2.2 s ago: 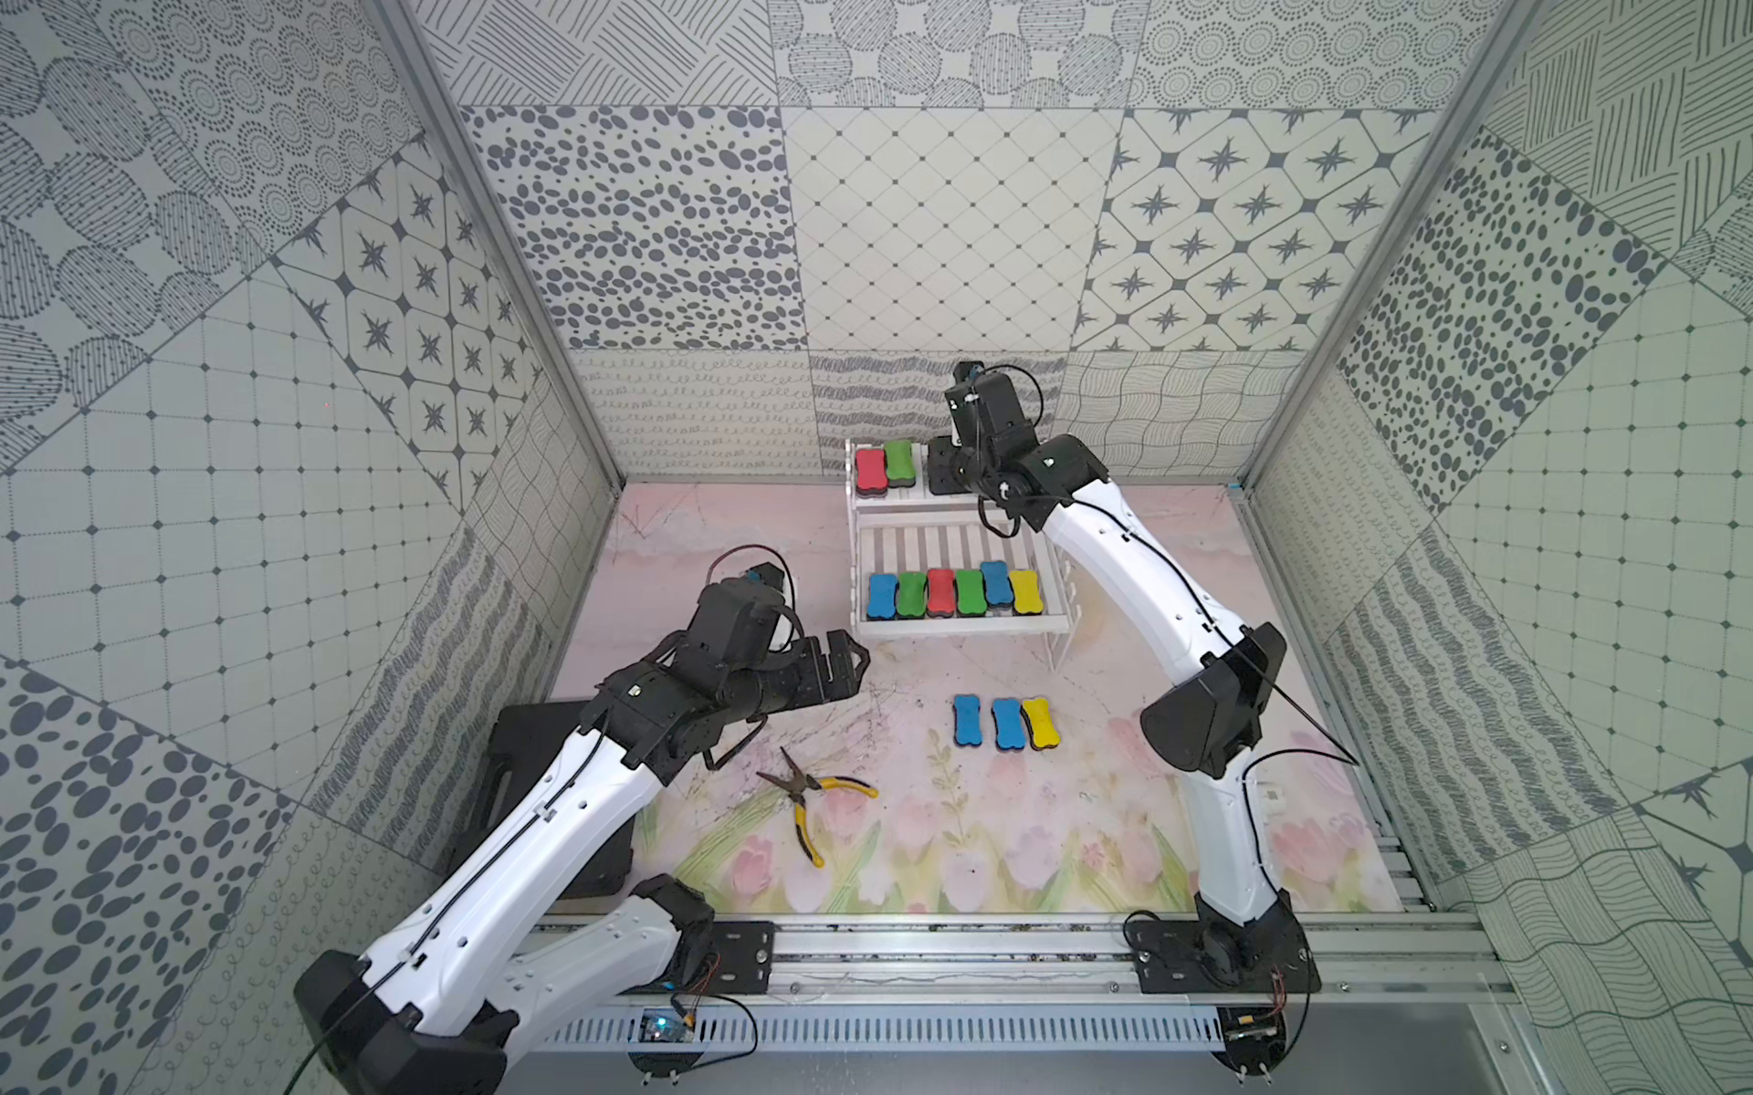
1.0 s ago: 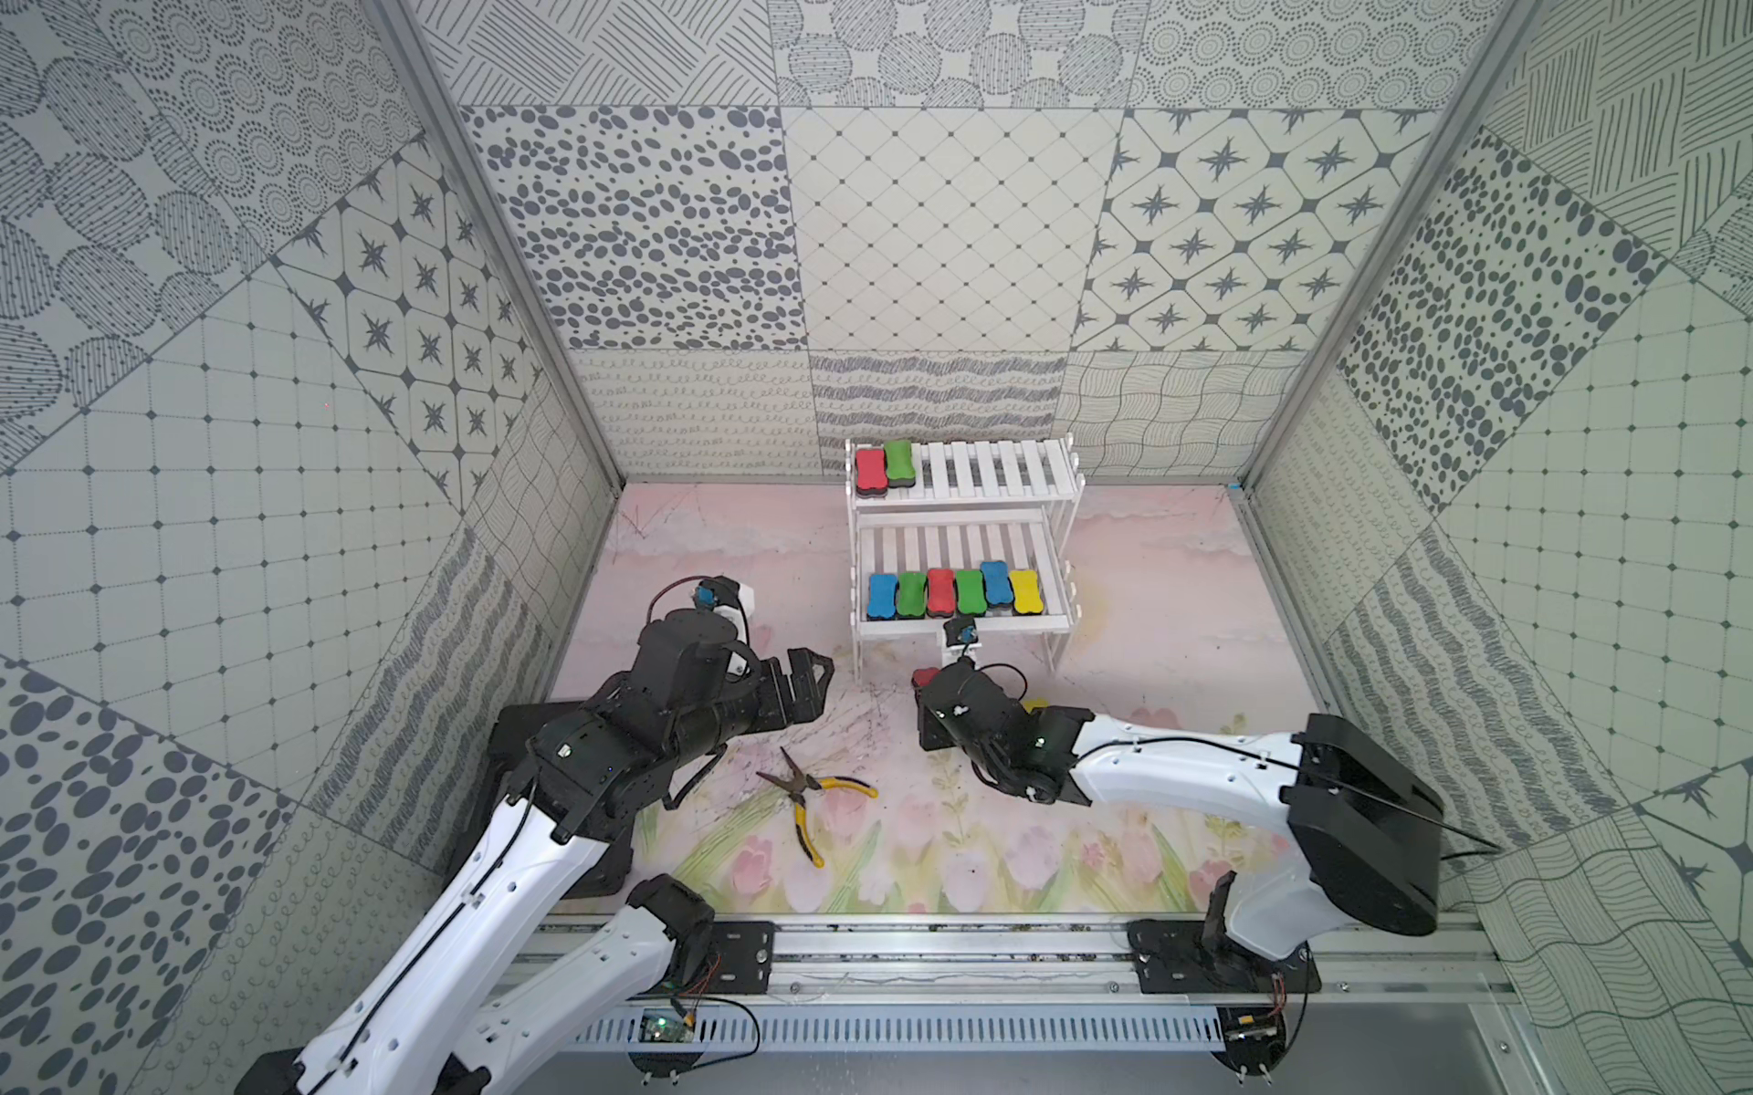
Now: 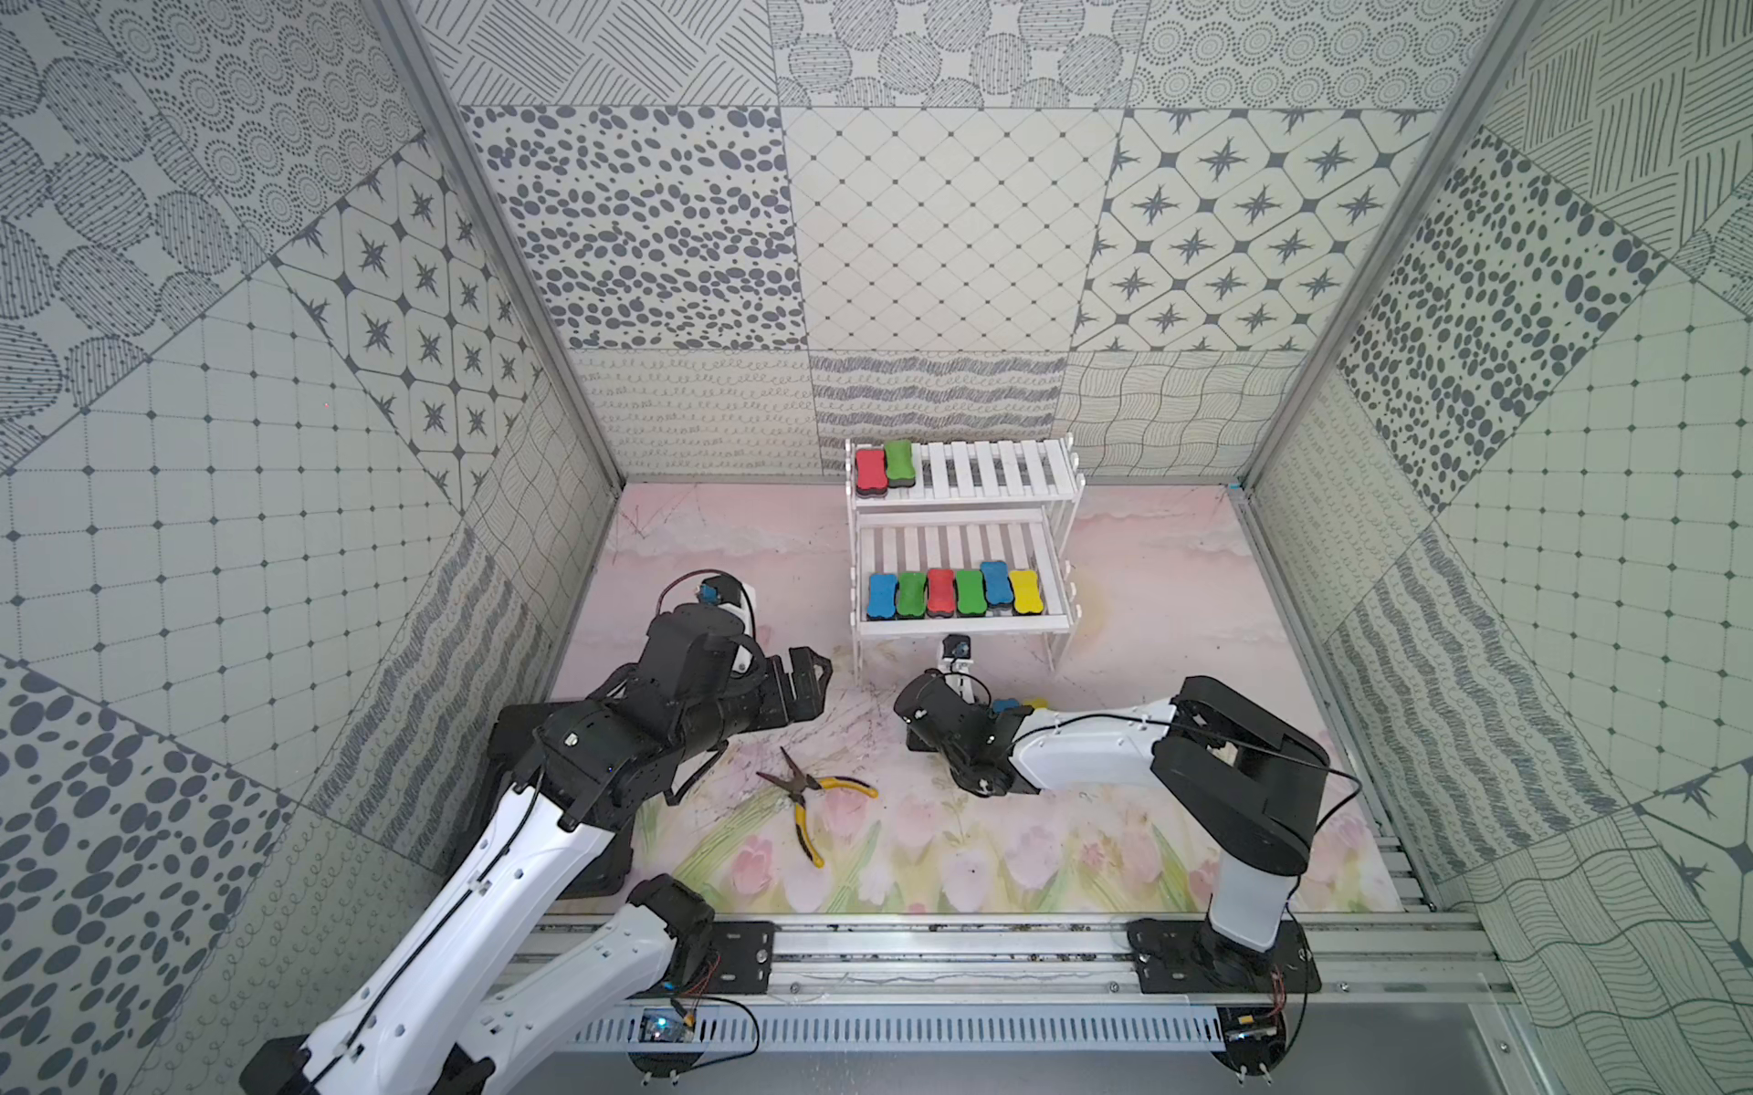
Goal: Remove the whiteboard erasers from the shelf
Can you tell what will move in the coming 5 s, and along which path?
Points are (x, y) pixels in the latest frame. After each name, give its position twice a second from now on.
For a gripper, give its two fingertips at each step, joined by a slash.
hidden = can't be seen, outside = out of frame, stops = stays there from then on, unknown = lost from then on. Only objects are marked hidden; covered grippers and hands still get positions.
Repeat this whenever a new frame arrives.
robot's left gripper: (758, 671)/(828, 660) (762, 662)/(832, 651) (830, 539)/(893, 532) (890, 443)/(944, 441) (888, 443)/(938, 444) (889, 453)/(935, 454) (897, 460)/(941, 463) (898, 462)/(931, 465) (905, 468)/(932, 470) (877, 623)/(904, 627) (875, 727)/(899, 730)
robot's right gripper: (915, 705)/(941, 707) (908, 699)/(941, 700) (943, 686)/(974, 683) (966, 692)/(996, 691) (977, 693)/(1007, 694) (980, 695)/(1010, 696) (981, 697)/(1011, 699) (984, 700)/(1013, 702) (996, 693)/(1025, 696) (1016, 693)/(1045, 697) (1020, 692)/(1049, 697)

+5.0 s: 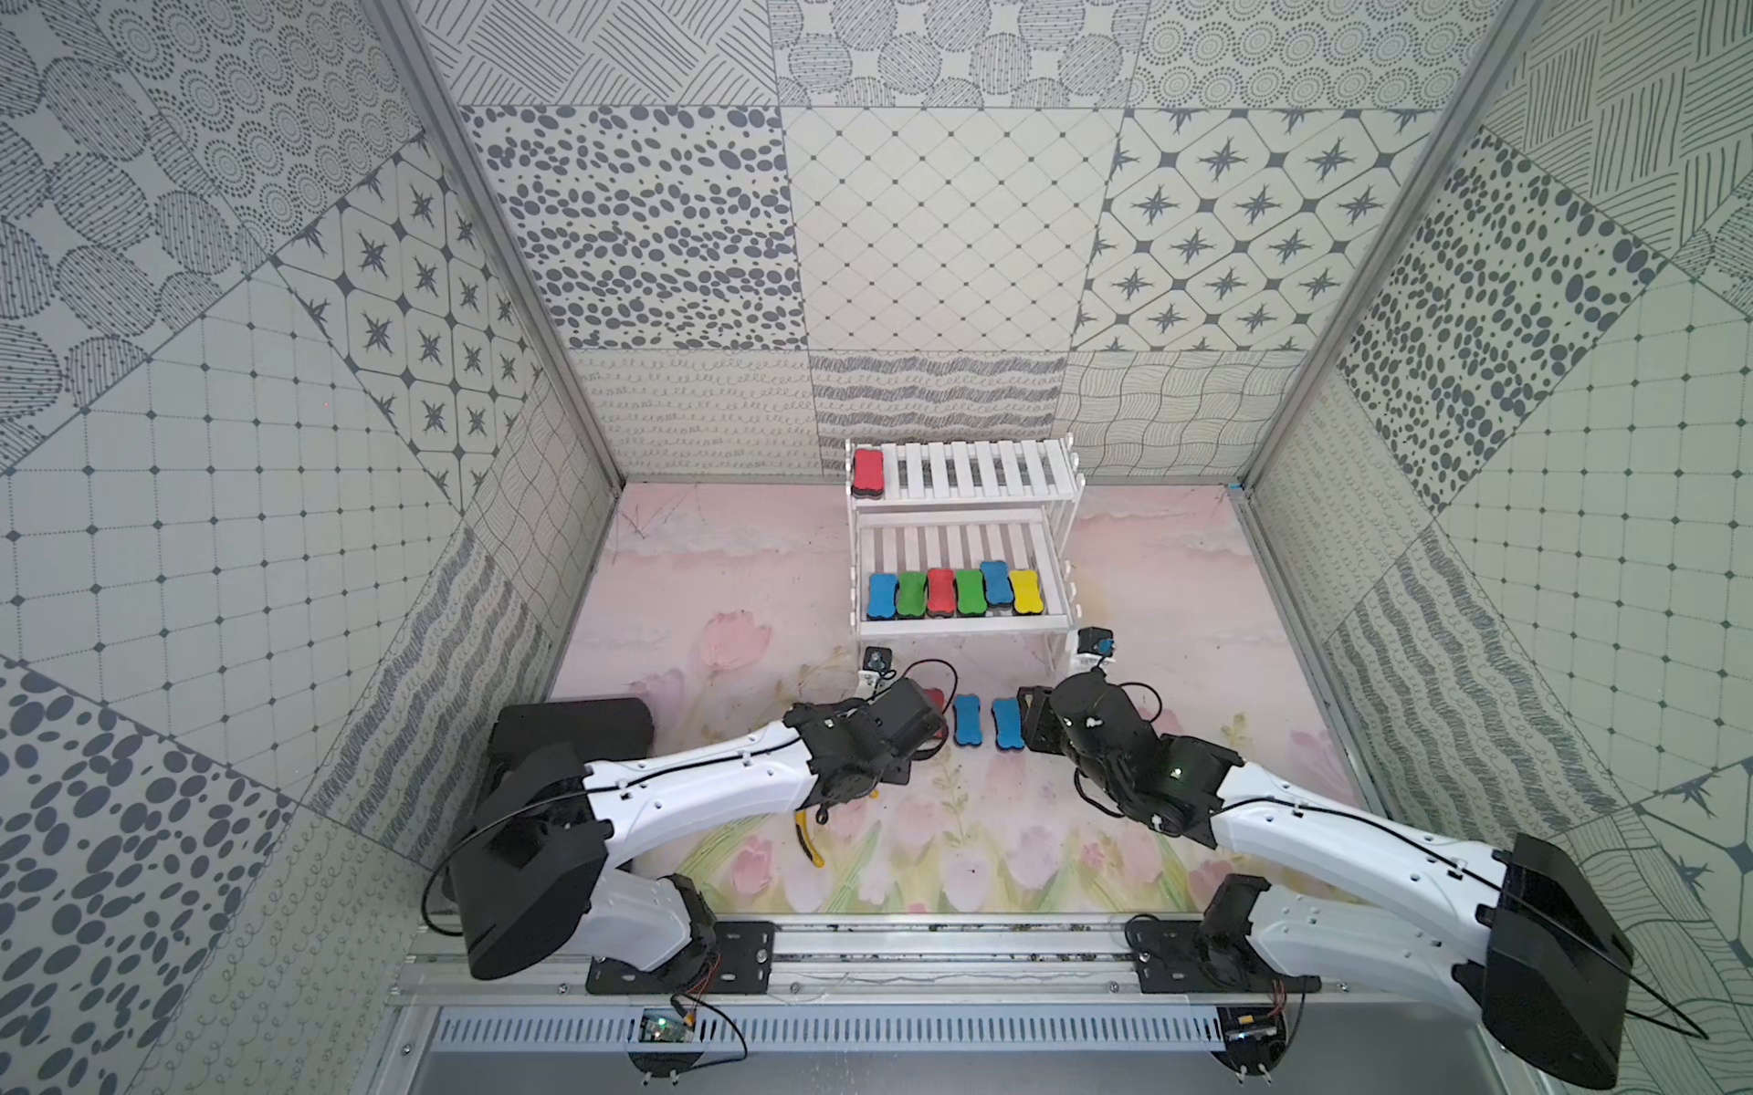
robot's left gripper: (875, 727)/(899, 730) (898, 726)/(920, 727) (891, 724)/(927, 724) (885, 655)/(931, 651) (858, 484)/(907, 476) (864, 449)/(915, 448) (847, 466)/(895, 469) (852, 468)/(887, 470) (858, 467)/(882, 469) (821, 514)/(846, 513) (816, 663)/(839, 663)

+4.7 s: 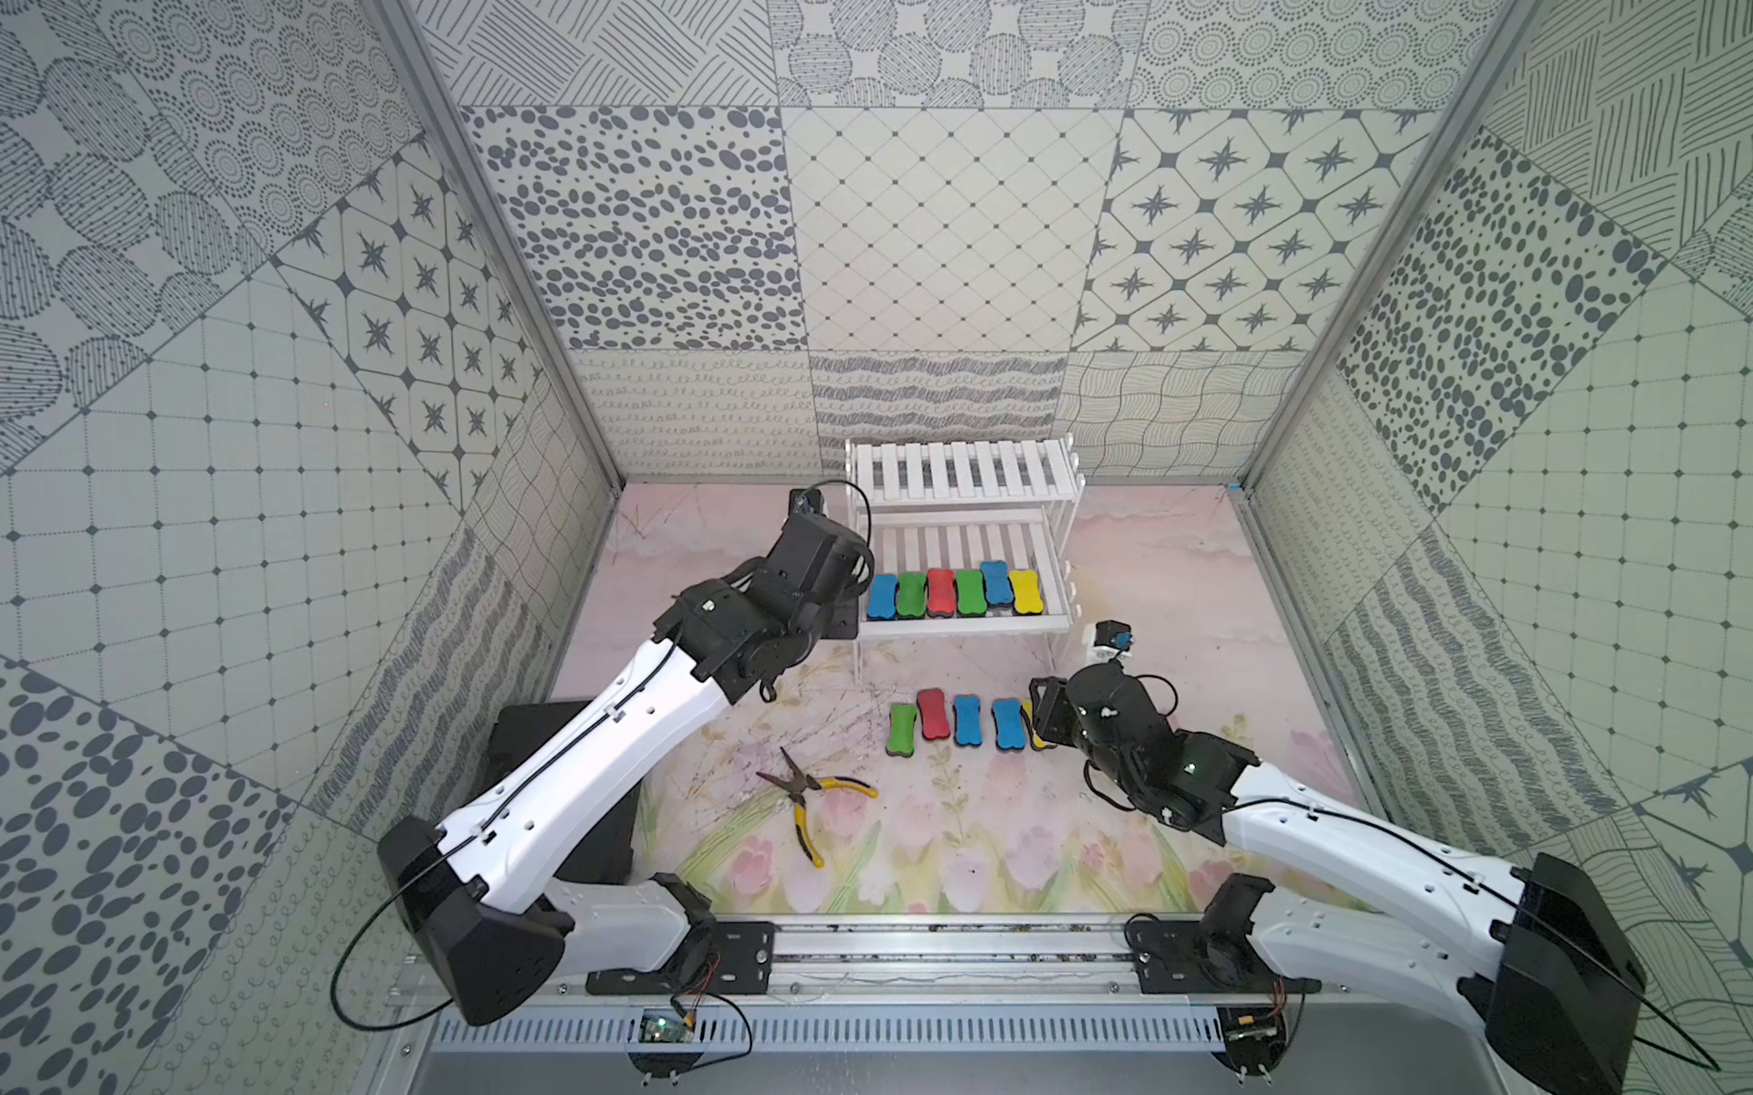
yellow whiteboard eraser: (1027, 591) (1027, 591) (1027, 591) (1027, 591) (1027, 591) (1027, 591) hidden hidden hidden hidden (1046, 643)
robot's left gripper: (813, 582)/(838, 581) (829, 704)/(852, 704) (857, 721)/(878, 720) (853, 714)/(893, 710) (832, 678)/(899, 670) (814, 687)/(882, 678) (811, 691)/(879, 682) (808, 695)/(876, 685) stops
robot's right gripper: (1032, 683)/(1060, 690) (1027, 685)/(1055, 691) (1028, 687)/(1056, 693) (1028, 687)/(1058, 695) (1027, 595)/(1055, 599) (1018, 581)/(1037, 583) (1016, 582)/(1028, 584) (1025, 578)/(1041, 580) (1017, 580)/(1049, 583) (1018, 586)/(1043, 588) (1036, 581)/(1059, 583)

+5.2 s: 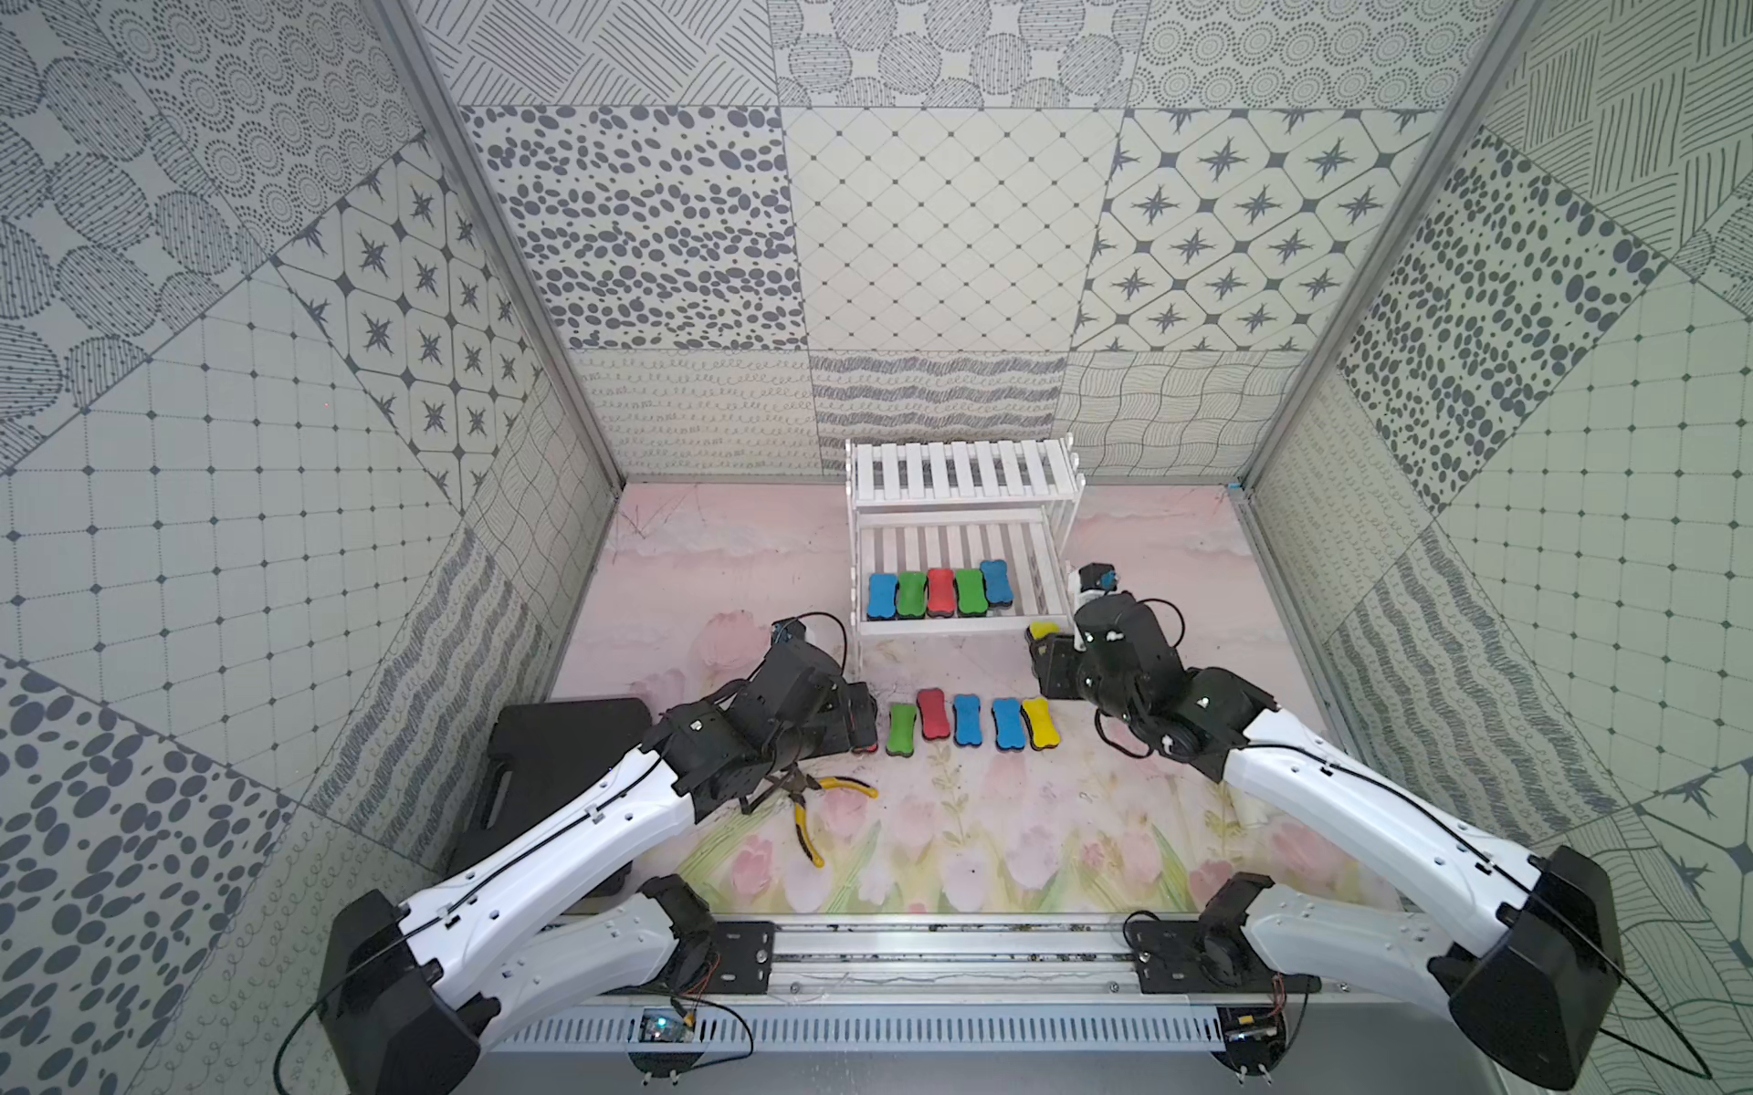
yellow whiteboard eraser: (1046, 643) hidden (1041, 783) (1041, 783) (1041, 783) (1041, 783) (1041, 783) (1041, 783) (1041, 783) (1041, 783) hidden
blue whiteboard eraser: (997, 583) (997, 583) (997, 583) (997, 583) (997, 583) (997, 583) hidden hidden hidden (1016, 673) (1009, 764)
robot's right gripper: (1033, 647)/(1055, 648) (1041, 791)/(1063, 792) (1028, 778)/(1062, 781) (1019, 669)/(1052, 671) (992, 582)/(1018, 585) (993, 575)/(1015, 579) (997, 583)/(1026, 586) (989, 575)/(1021, 578) (994, 583)/(1014, 585) (1010, 633)/(1030, 635) (998, 768)/(1018, 770)

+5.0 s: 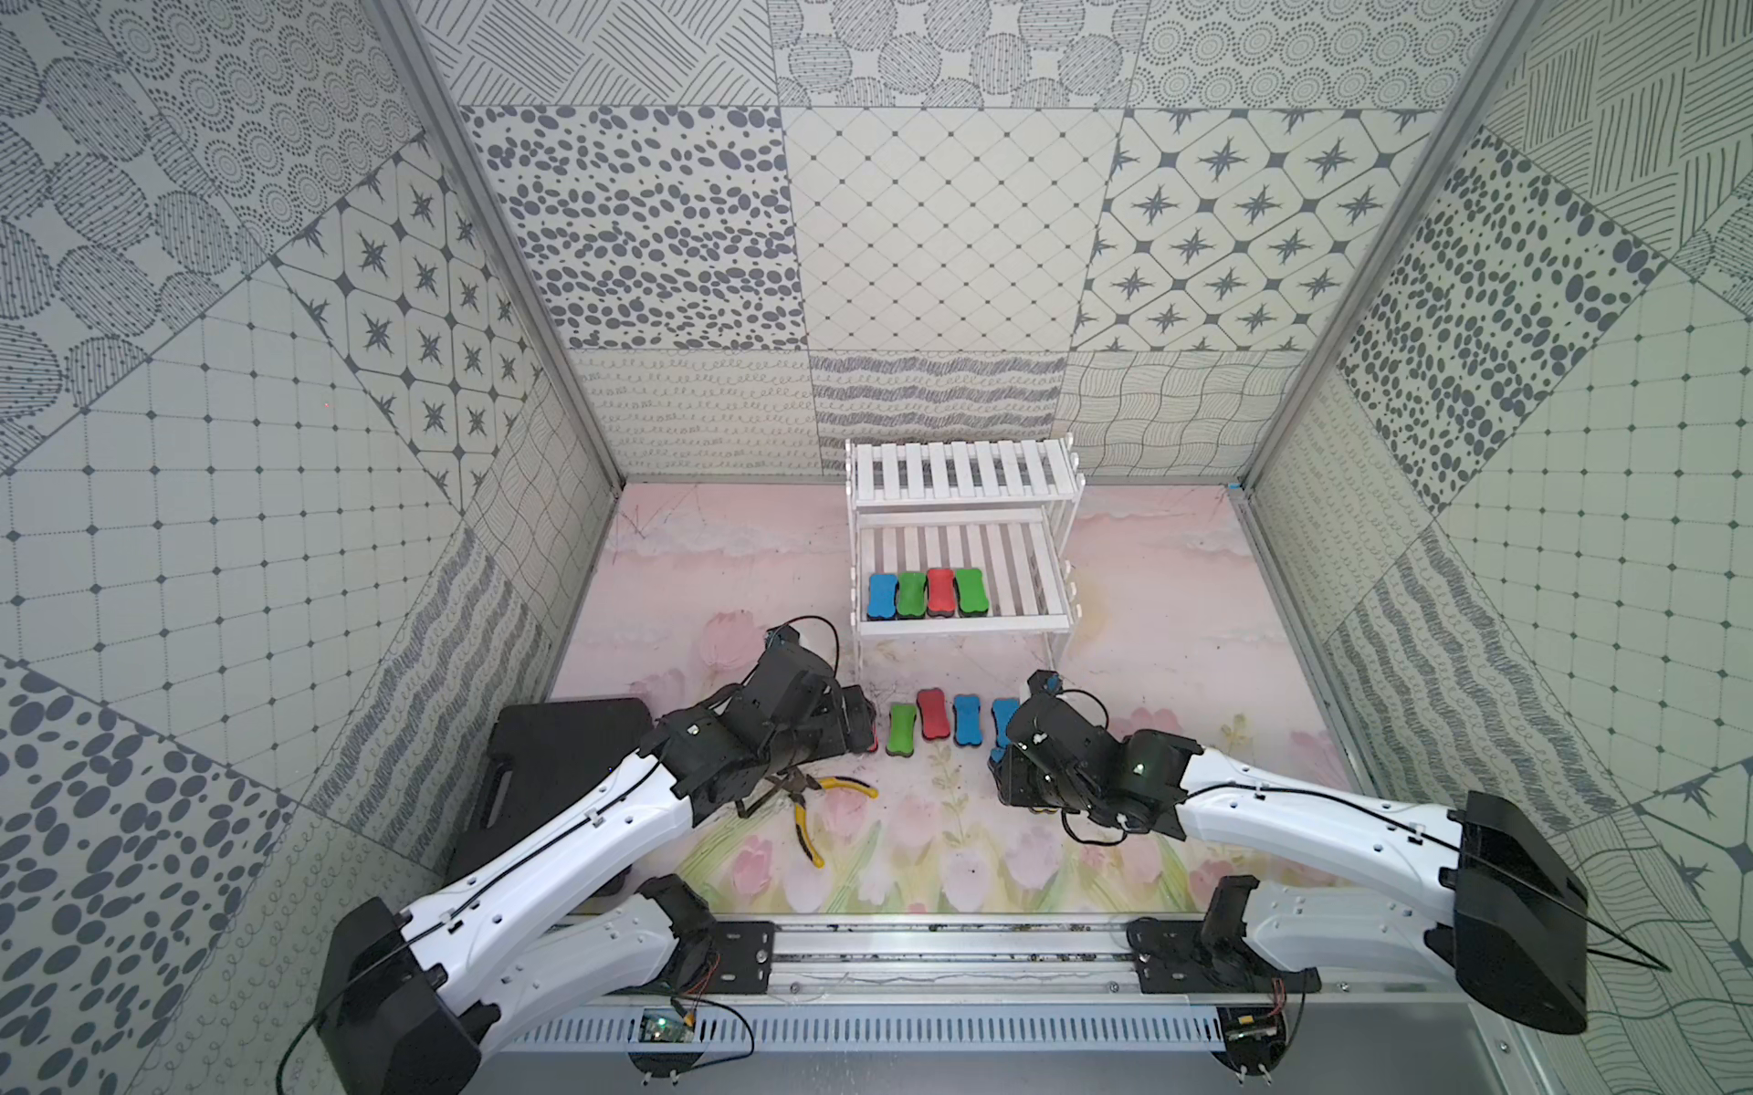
green whiteboard eraser: (970, 591) (970, 591) (970, 591) (970, 591) hidden hidden hidden hidden hidden (991, 665) hidden
robot's right gripper: (997, 771)/(1018, 772) (1004, 788)/(1025, 789) (992, 779)/(1023, 780) (988, 718)/(1021, 717) (963, 578)/(998, 580) (952, 580)/(987, 581) (957, 583)/(987, 583) (954, 587)/(983, 587) (970, 579)/(993, 580) (978, 677)/(1001, 678) (963, 755)/(986, 758)

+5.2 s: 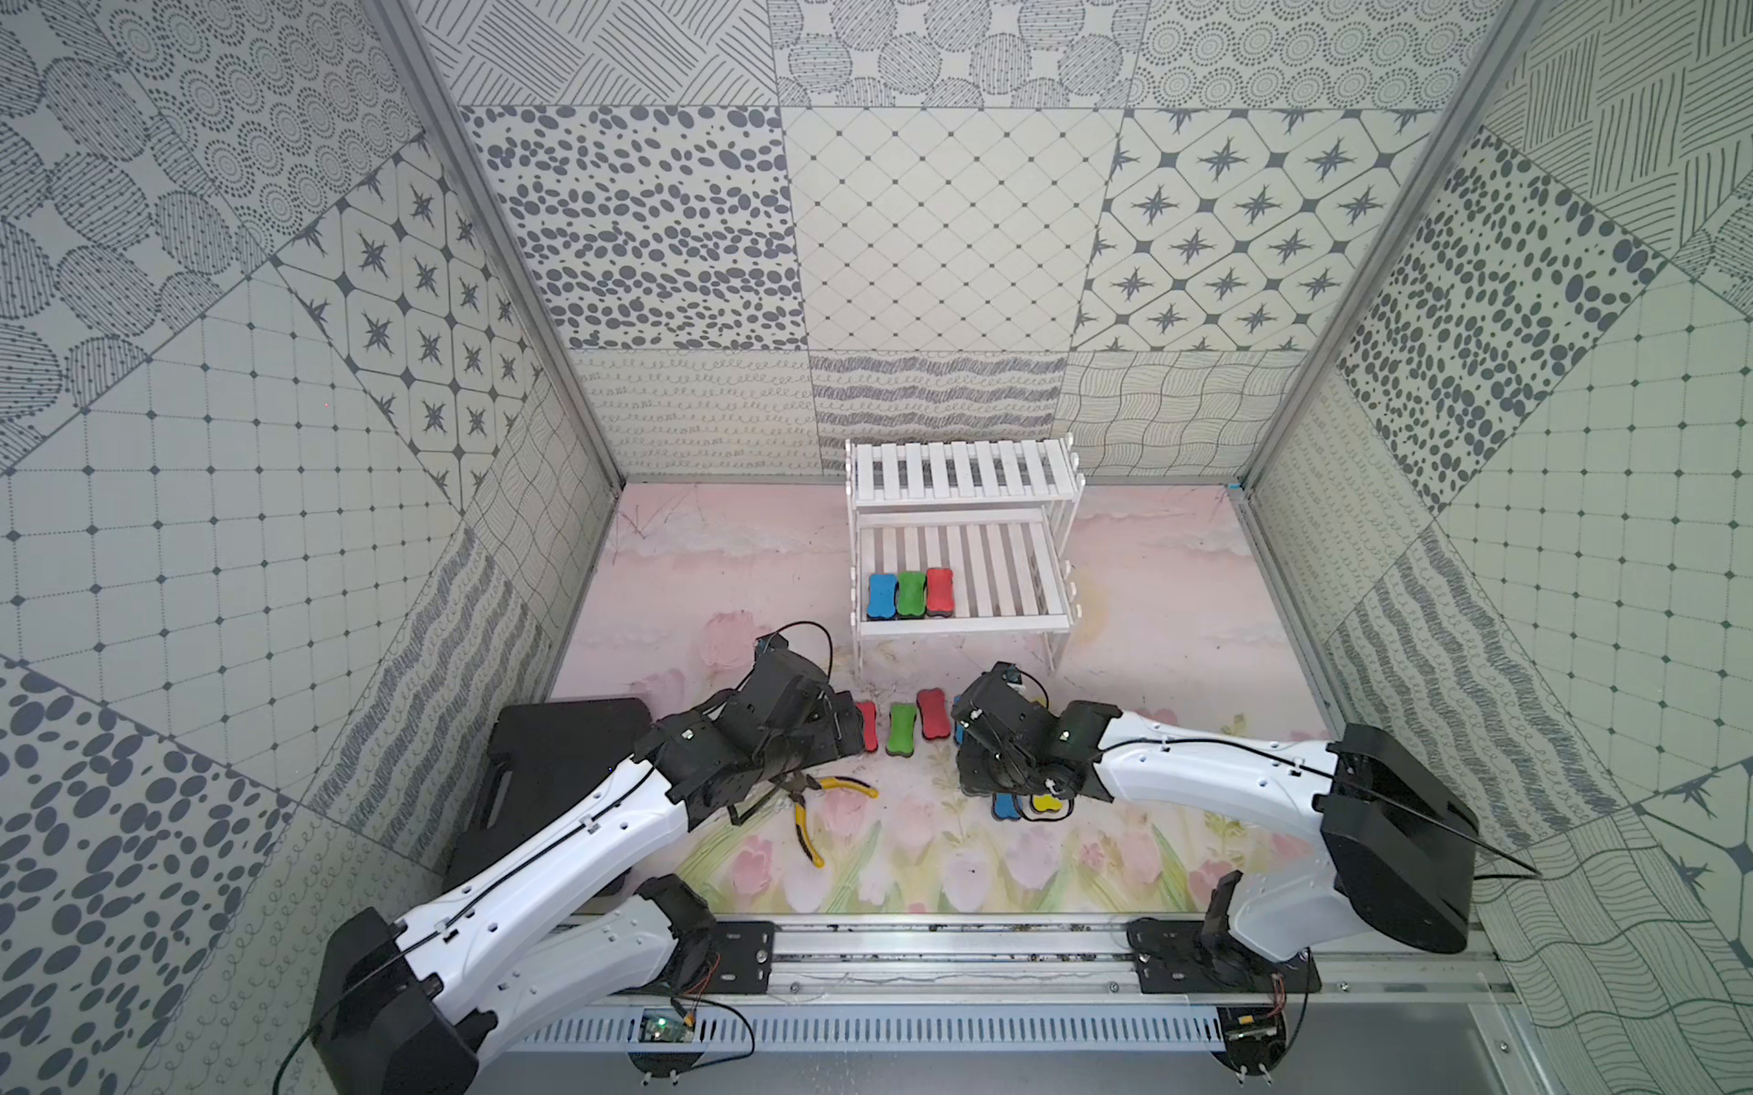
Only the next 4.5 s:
robot's left gripper: (797, 727)/(862, 709) (793, 728)/(858, 710) (791, 730)/(857, 711) (812, 715)/(874, 699) (908, 624)/(965, 623) (945, 576)/(990, 578) (931, 575)/(972, 577) stops
robot's right gripper: (960, 765)/(983, 768) (953, 770)/(977, 774) (949, 770)/(983, 775) (974, 716)/(1007, 719) (1048, 695)/(1080, 703) (1059, 701)/(1091, 710) (1066, 699)/(1098, 709) stops

